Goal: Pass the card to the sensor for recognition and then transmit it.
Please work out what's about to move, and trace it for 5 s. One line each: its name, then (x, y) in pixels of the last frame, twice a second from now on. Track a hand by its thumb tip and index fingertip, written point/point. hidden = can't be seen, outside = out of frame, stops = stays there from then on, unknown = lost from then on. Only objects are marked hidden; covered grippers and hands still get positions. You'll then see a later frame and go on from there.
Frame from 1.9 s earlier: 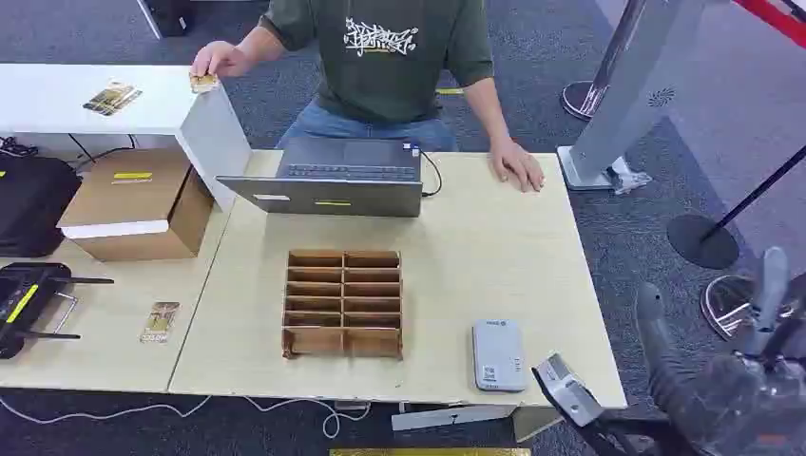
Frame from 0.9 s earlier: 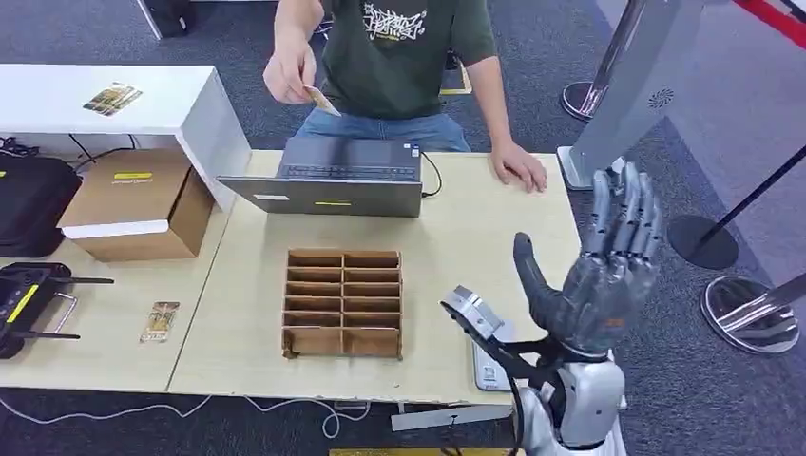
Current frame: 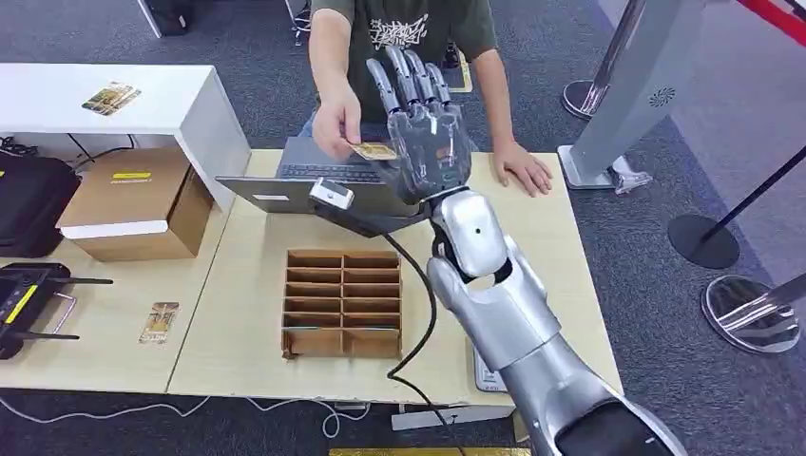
yellow printed card: (371, 150) (356, 154) (360, 138) (360, 131) (356, 138) (351, 145) (399, 137) (484, 144) (525, 186) (540, 235) (535, 281)
five-fingered robot hand: (375, 165)/(371, 62) (366, 171)/(349, 69) (366, 149)/(357, 98) (367, 136)/(364, 117) (367, 137)/(370, 121) (368, 137)/(377, 125) (413, 130)/(422, 119) (496, 143)/(506, 133) (536, 188)/(546, 178) (551, 237)/(561, 228) (547, 283)/(557, 275)
human hand on the left: (354, 140)/(345, 151) (336, 142)/(325, 150) (342, 132)/(335, 144) (318, 126)/(312, 140) (250, 126)/(240, 138) (183, 126)/(167, 136) stops

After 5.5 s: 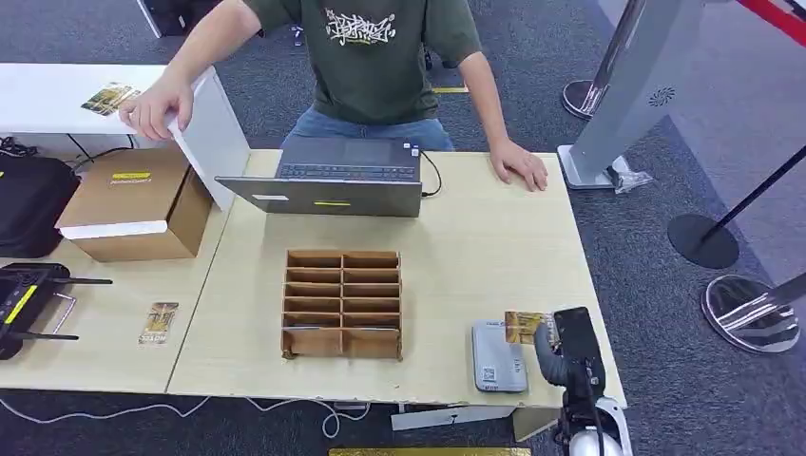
yellow printed card: (529, 327) (522, 342) (508, 354) (499, 358) (522, 332) (567, 299) (597, 291) (607, 272) (620, 223) (585, 176) (405, 140)
light grey card reader: (499, 355) (499, 355) (493, 364) (488, 370) stops
five-fingered robot hand: (543, 329)/(553, 321) (535, 343)/(545, 335) (522, 354)/(532, 345) (513, 356)/(523, 347) (536, 334)/(550, 323) (578, 300)/(589, 292) (602, 297)/(612, 288) (613, 285)/(623, 276) (626, 238)/(636, 227) (592, 192)/(601, 178) (415, 150)/(416, 137)
human hand on the left: (183, 127)/(169, 137) (183, 127)/(169, 137) (183, 127)/(169, 138) (183, 127)/(169, 138) (183, 127)/(167, 137) (183, 126)/(166, 136) (183, 127)/(167, 136) (181, 127)/(169, 135) (283, 120)/(270, 133) (373, 101)/(362, 120) (408, 56)/(402, 81)

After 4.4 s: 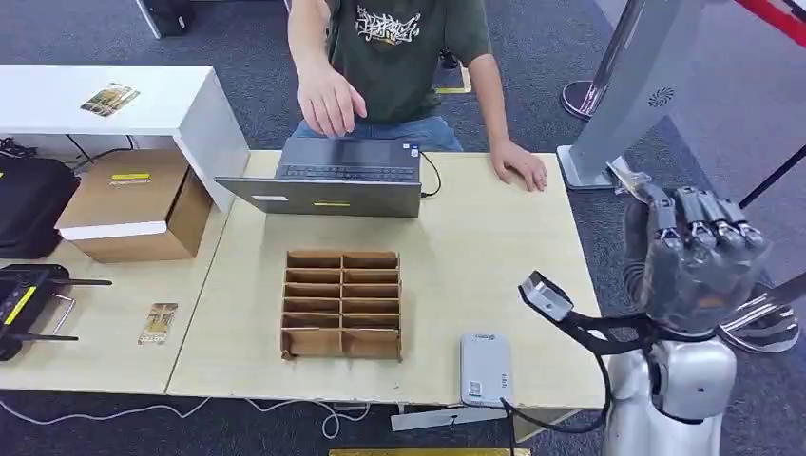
yellow printed card: (630, 184) (407, 142) (398, 128) (389, 114) (379, 105) (308, 73) (174, 55) (179, 81) stops
five-fingered robot hand: (636, 202)/(646, 188) (417, 152)/(418, 140) (407, 139)/(406, 125) (397, 125)/(394, 111) (391, 120)/(385, 95) (393, 129)/(381, 73) (394, 139)/(380, 54) (414, 169)/(418, 86) (477, 208)/(506, 132) (498, 253)/(531, 183) (520, 298)/(555, 234)
human hand on the left: (364, 113)/(351, 131) (411, 53)/(404, 78) (397, 70)/(394, 91) (383, 88)/(383, 103) (371, 98)/(376, 110) (302, 66)/(316, 82) (171, 38)/(164, 42) (173, 55)/(160, 52) outside outside outside

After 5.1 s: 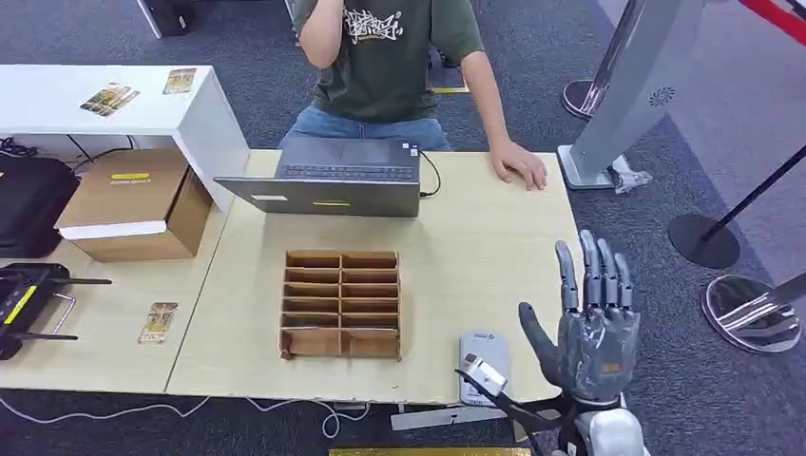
five-fingered robot hand: (524, 307)/(560, 244) (491, 324)/(523, 258) (458, 340)/(485, 272) (426, 357)/(447, 286) (410, 373)/(415, 306) (390, 378)/(381, 316) (378, 373)/(361, 311) (379, 365)/(362, 301) (379, 363)/(364, 296) stops

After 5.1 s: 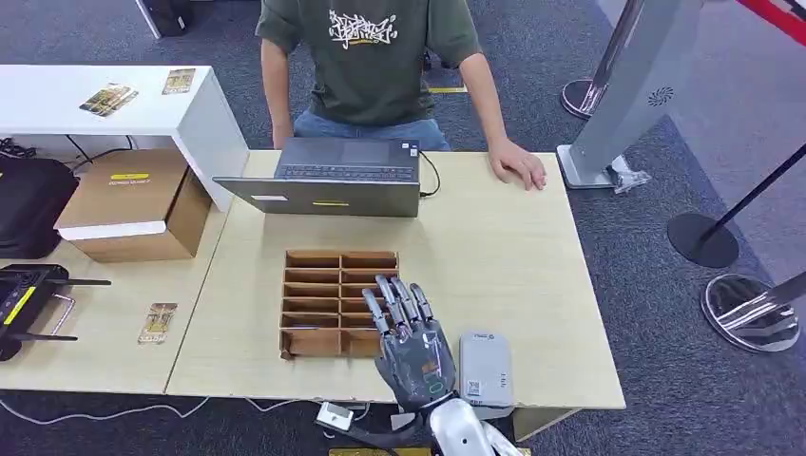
human hand on the right: (504, 180)/(528, 189) (504, 180)/(528, 189) (504, 180)/(528, 189) (504, 180)/(528, 189) (504, 180)/(528, 189) (504, 180)/(528, 189) (504, 180)/(528, 189) (504, 180)/(528, 189) (504, 180)/(528, 189) (508, 181)/(534, 190) (514, 181)/(545, 192)

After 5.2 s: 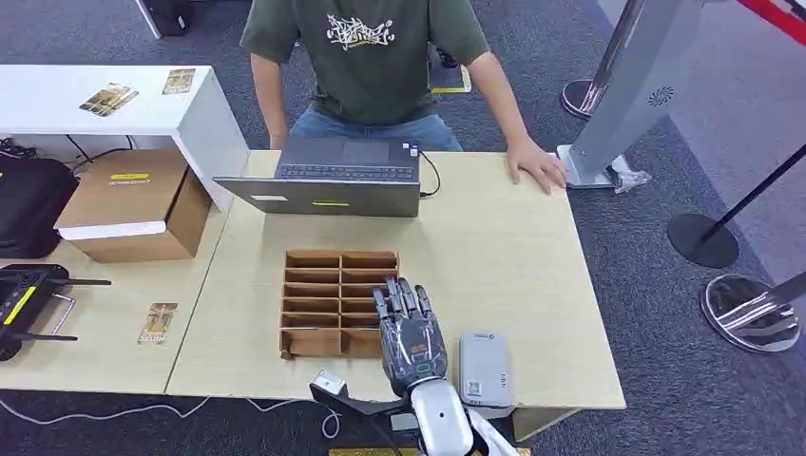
five-fingered robot hand: (387, 349)/(377, 292) (385, 346)/(374, 290) (377, 338)/(365, 281) (380, 338)/(368, 282) (382, 338)/(372, 283) (385, 339)/(376, 283) (386, 339)/(379, 283) (385, 337)/(377, 281) (384, 333)/(378, 291) (382, 331)/(380, 307) (380, 329)/(378, 311)

